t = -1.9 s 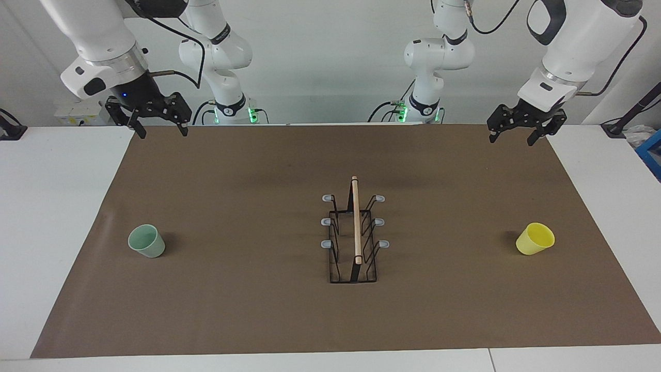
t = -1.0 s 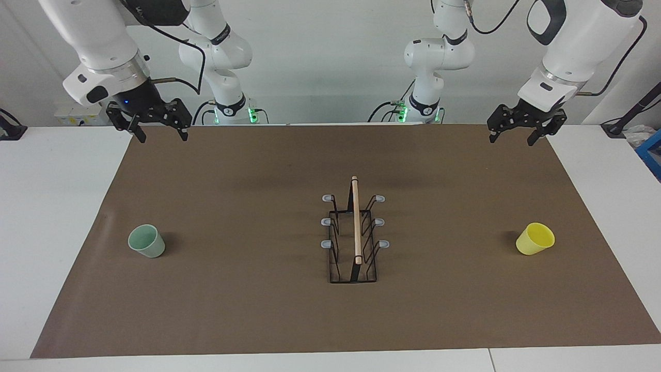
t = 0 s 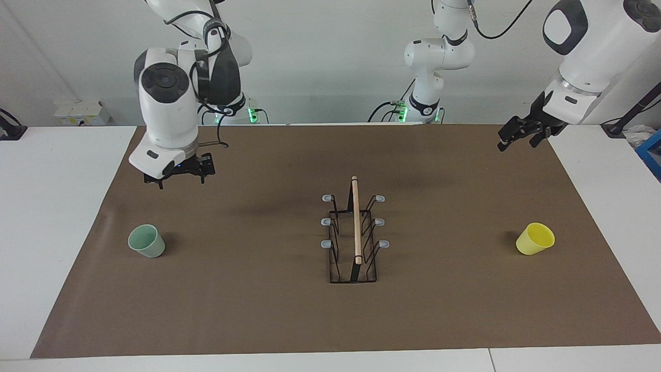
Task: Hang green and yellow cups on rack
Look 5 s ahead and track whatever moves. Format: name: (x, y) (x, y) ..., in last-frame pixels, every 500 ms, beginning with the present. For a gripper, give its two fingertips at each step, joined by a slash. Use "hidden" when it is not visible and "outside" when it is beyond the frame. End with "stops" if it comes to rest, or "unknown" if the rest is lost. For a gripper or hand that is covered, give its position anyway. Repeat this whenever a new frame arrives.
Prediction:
yellow cup: (535, 239) (535, 239) (535, 239) (535, 239) (535, 239) (535, 239) (535, 239) (533, 238) (532, 236) (546, 232) (560, 224)
robot's left gripper: (503, 149)/(532, 144) (523, 178)/(538, 163) (545, 210)/(545, 187) (558, 240)/(548, 215) (580, 250)/(560, 225) (559, 257)/(538, 232) (541, 259)/(521, 235) (536, 255)/(515, 232) (533, 253)/(516, 235) (546, 249)/(529, 234) (565, 242)/(545, 227)
robot's right gripper: (163, 186)/(200, 181) (152, 191)/(183, 176) (141, 197)/(164, 175) (151, 217)/(162, 194) (168, 243)/(170, 219) (172, 254)/(169, 230) (166, 254)/(163, 231) (153, 255)/(150, 233) (147, 254)/(144, 233) (143, 252)/(142, 237) (144, 253)/(143, 238)

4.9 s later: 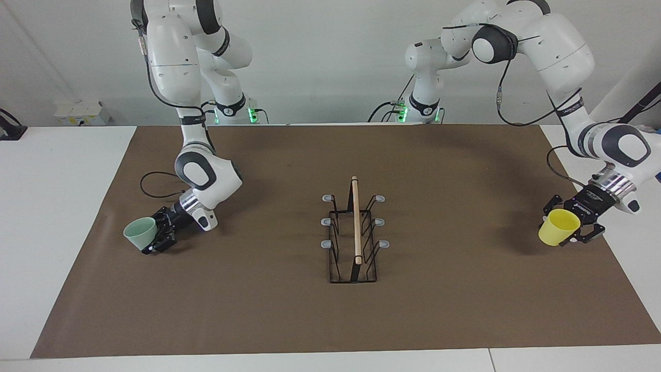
green cup: (142, 234) (145, 232) (160, 223) (178, 210) (204, 196) (221, 184) (234, 174) (258, 170) (288, 175) (312, 183) (323, 188)
yellow cup: (559, 227) (564, 214) (546, 198) (513, 188) (477, 195) (448, 202) (423, 205) (411, 201) (403, 199) (399, 199) (392, 198)
robot's left gripper: (561, 244)/(542, 229) (567, 232)/(549, 217) (552, 217)/(540, 202) (520, 207)/(520, 192) (484, 213)/(495, 201) (442, 227)/(460, 222) (418, 218)/(438, 214) (414, 213)/(431, 209) (405, 210)/(422, 205) (405, 209)/(422, 205) (393, 209)/(410, 204)
robot's right gripper: (144, 253)/(142, 238) (148, 251)/(150, 236) (156, 244)/(164, 228) (178, 227)/(191, 212) (204, 211)/(219, 196) (223, 205)/(239, 188) (236, 191)/(252, 171) (255, 184)/(270, 166) (300, 179)/(314, 162) (313, 190)/(327, 172) (325, 197)/(338, 180)

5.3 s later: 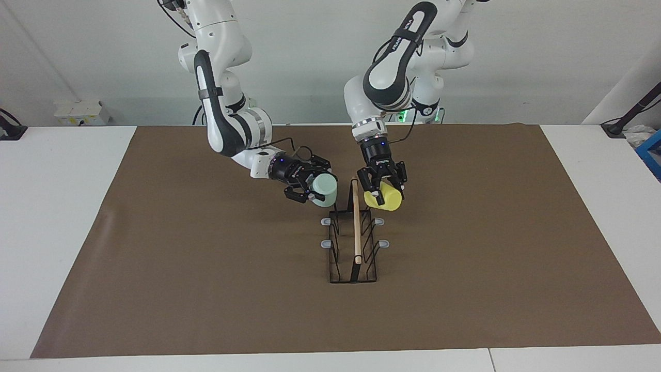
green cup: (323, 189) (331, 193) (331, 198) (330, 204) (329, 208) stops
yellow cup: (383, 195) (376, 197) (375, 202) stops
robot's left gripper: (384, 205)/(401, 201) (375, 202)/(392, 198) (372, 201)/(390, 197) (370, 199)/(394, 195) (378, 200)/(403, 196) (388, 202)/(414, 196) (416, 207)/(442, 197) (444, 209)/(473, 198) (468, 210)/(500, 202) (498, 198)/(533, 194) (509, 173)/(547, 173)
robot's right gripper: (325, 197)/(338, 180) (334, 202)/(346, 185) (333, 206)/(345, 189) (327, 210)/(344, 186) (326, 212)/(343, 188) (318, 208)/(338, 185) (312, 200)/(333, 177) (275, 207)/(295, 185) (250, 214)/(266, 194) (219, 217)/(239, 193) (197, 205)/(220, 180)

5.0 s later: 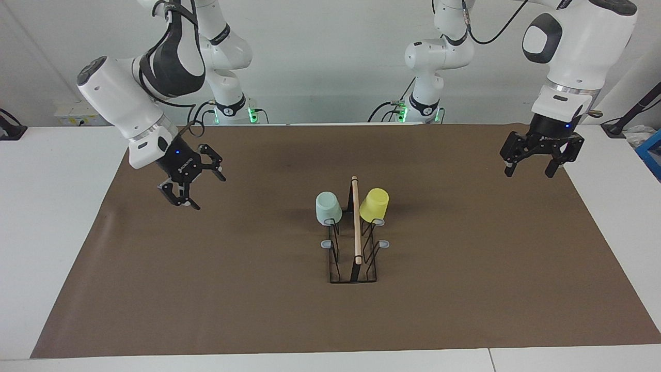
robot's left gripper: (510, 174)/(548, 175) (502, 162)/(539, 165) (504, 156)/(540, 159) (501, 151)/(537, 154) (499, 149)/(535, 153) (500, 147)/(536, 151) (494, 145)/(530, 148) (494, 138)/(529, 140) stops
robot's right gripper: (199, 208)/(223, 182) (178, 174)/(206, 153) (168, 137)/(200, 125) (160, 117)/(195, 107) (156, 114)/(191, 105) (155, 129)/(191, 122) (161, 136)/(197, 131) stops

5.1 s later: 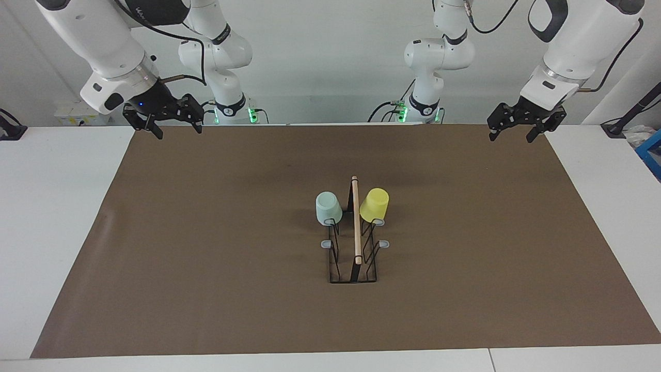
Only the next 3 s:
robot's right gripper: (162, 136)/(198, 130) (160, 135)/(196, 131) (154, 136)/(190, 132) (149, 142)/(186, 139) (149, 151)/(187, 147) stops

